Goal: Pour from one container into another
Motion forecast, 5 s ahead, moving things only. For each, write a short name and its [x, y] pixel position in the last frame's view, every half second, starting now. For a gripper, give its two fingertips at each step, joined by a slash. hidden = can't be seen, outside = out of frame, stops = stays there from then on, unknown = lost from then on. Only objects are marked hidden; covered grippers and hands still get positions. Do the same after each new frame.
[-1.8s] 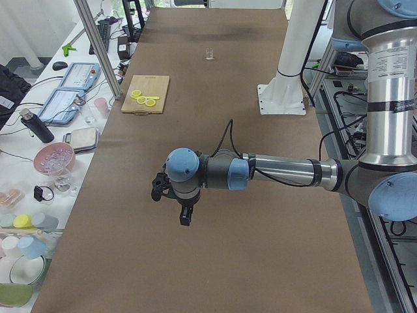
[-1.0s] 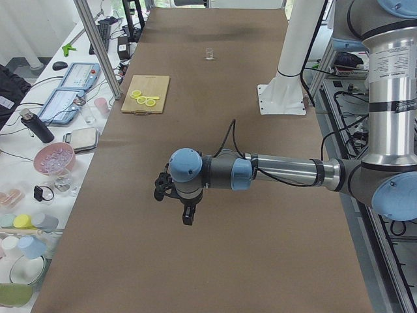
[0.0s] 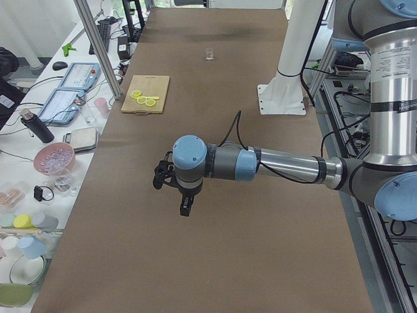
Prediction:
robot's left gripper: [187, 211]/[193, 187] [180, 205]/[187, 182] [170, 196]/[177, 173] [164, 191]/[169, 168] [155, 181]/[159, 159] [147, 161]/[154, 142] [159, 150]/[164, 132] [174, 148]/[178, 131] [178, 152]/[182, 136] [182, 155]/[186, 139] [187, 156]/[191, 140]
robot's right gripper: [205, 8]/[206, 4] [206, 8]/[205, 4] [202, 7]/[200, 2] [200, 6]/[198, 1] [199, 9]/[195, 4] [201, 15]/[194, 11] [206, 23]/[198, 19] [209, 34]/[202, 31] [209, 40]/[202, 36] [212, 43]/[204, 39] [214, 45]/[206, 42]

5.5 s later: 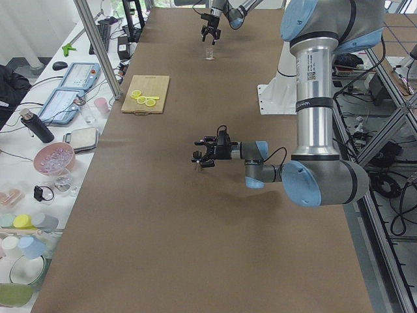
small clear glass beaker: [209, 54] [209, 54] [209, 54] [210, 54] [210, 54] [210, 54] [210, 53] [210, 52] [209, 51] [206, 50] [199, 51]
robot's left gripper: [192, 160]/[195, 144] [195, 161]/[198, 146] [197, 164]/[199, 148] [198, 167]/[200, 152] [197, 169]/[199, 154] [197, 169]/[198, 155] [196, 167]/[197, 154] [194, 167]/[195, 155] [193, 165]/[194, 157] [193, 163]/[193, 160] [193, 159]/[193, 155]
robot's right gripper: [212, 47]/[203, 43] [213, 50]/[204, 47] [214, 54]/[205, 50] [214, 57]/[206, 53] [213, 59]/[205, 56] [213, 59]/[206, 56] [212, 59]/[206, 57] [211, 59]/[207, 57] [211, 57]/[206, 55] [209, 55]/[203, 54] [201, 57]/[195, 56]

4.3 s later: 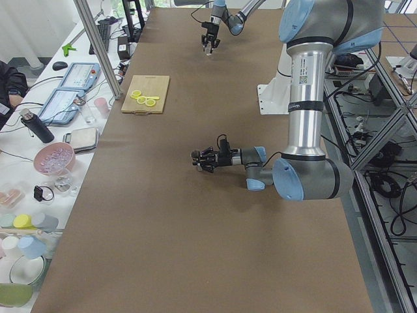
small clear glass beaker: [208, 50] [202, 50] [196, 49] [192, 45] [187, 41] [184, 39] [181, 38] [180, 35] [181, 34] [187, 39] [194, 45]
steel jigger: [197, 160] [197, 156] [197, 151] [198, 144] [200, 137] [201, 126] [201, 113] [201, 99] [200, 89] hidden hidden
robot's left gripper: [193, 164]/[193, 159] [193, 162]/[193, 158] [194, 153]/[194, 149] [195, 144]/[195, 140] [195, 140]/[196, 137] [196, 133]/[197, 130] [197, 117]/[199, 114] [197, 98]/[200, 96] [194, 89]/[197, 88] [188, 84]/[192, 83] [189, 79]/[192, 79]
robot's right gripper: [210, 55]/[205, 53] [205, 57]/[199, 55] [198, 56]/[192, 55] [195, 52]/[189, 51] [191, 48]/[185, 47] [186, 45]/[180, 44] [183, 43]/[177, 42] [181, 39]/[175, 37] [182, 40]/[176, 38] [187, 45]/[180, 44] [198, 51]/[191, 51]

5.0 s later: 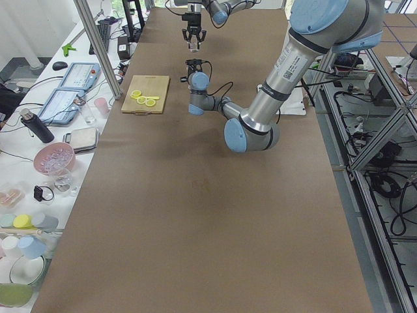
small clear glass beaker: [194, 45] [197, 46] [200, 46] [203, 45] [206, 43] [206, 42] [202, 44] [200, 44] stops
robot's left gripper: [189, 79]/[192, 79] [193, 70]/[196, 70] [196, 67]/[199, 67] stops
robot's right gripper: [197, 51]/[190, 50] [204, 57]/[197, 57] [204, 54]/[196, 54] [206, 55]/[199, 55] [211, 49]/[204, 49] [211, 49]/[203, 50] [207, 50]/[199, 50] stops

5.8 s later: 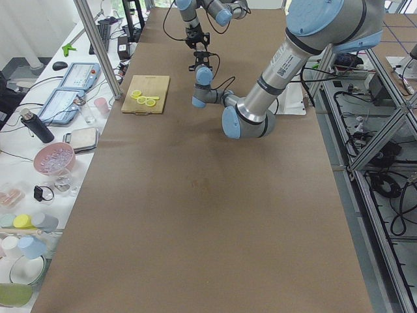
small clear glass beaker: [201, 48] [200, 48] [200, 48] [199, 47] [201, 44] [203, 41] [204, 38] [204, 33] [202, 31] stops
steel jigger: hidden hidden hidden hidden hidden hidden hidden hidden hidden [205, 70] [208, 79]
robot's left gripper: [198, 67]/[202, 67] [199, 67]/[202, 67] [199, 67]/[202, 67] [200, 67]/[203, 67] [201, 67]/[204, 67] [202, 67]/[205, 67] [202, 68]/[205, 68] [202, 66]/[205, 66] [201, 66]/[204, 66] [202, 72]/[206, 72] [205, 80]/[208, 80]
robot's right gripper: [206, 52]/[198, 54] [205, 51]/[198, 53] [205, 51]/[198, 53] [205, 50]/[197, 52] [205, 50]/[197, 52] [206, 50]/[198, 51] [208, 43]/[201, 44] [208, 38]/[200, 38] [205, 39]/[198, 38] [203, 36]/[196, 35] [201, 36]/[195, 34]

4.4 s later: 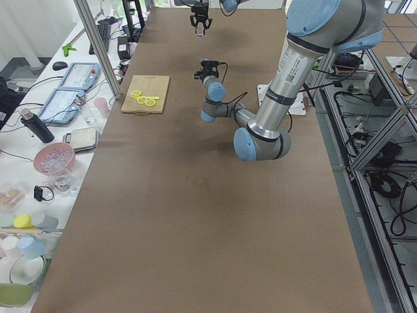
small clear glass beaker: [200, 30] [200, 31] [200, 33] [200, 35] [201, 37] [201, 38] [202, 40] stops
steel jigger: [205, 69] [207, 77] [207, 85] [201, 93] [194, 100] [192, 109] [190, 119] [188, 128] [186, 137] [185, 144] [185, 149]
robot's left gripper: [202, 71]/[205, 71] [204, 79]/[208, 79] [203, 85]/[207, 84] [194, 91]/[197, 90] [188, 102]/[190, 100] [185, 112]/[186, 109] [183, 123]/[183, 120] [183, 133]/[182, 130] [182, 142]/[181, 139] [181, 151]/[180, 148] [181, 154]/[180, 151]
robot's right gripper: [203, 37]/[196, 35] [201, 36]/[195, 33] [202, 39]/[197, 37] [201, 41]/[196, 38] [202, 42]/[197, 39] [204, 44]/[199, 42] [205, 46]/[200, 44] [206, 46]/[200, 43] [209, 45]/[200, 41] [212, 43]/[204, 39] [215, 38]/[206, 35]

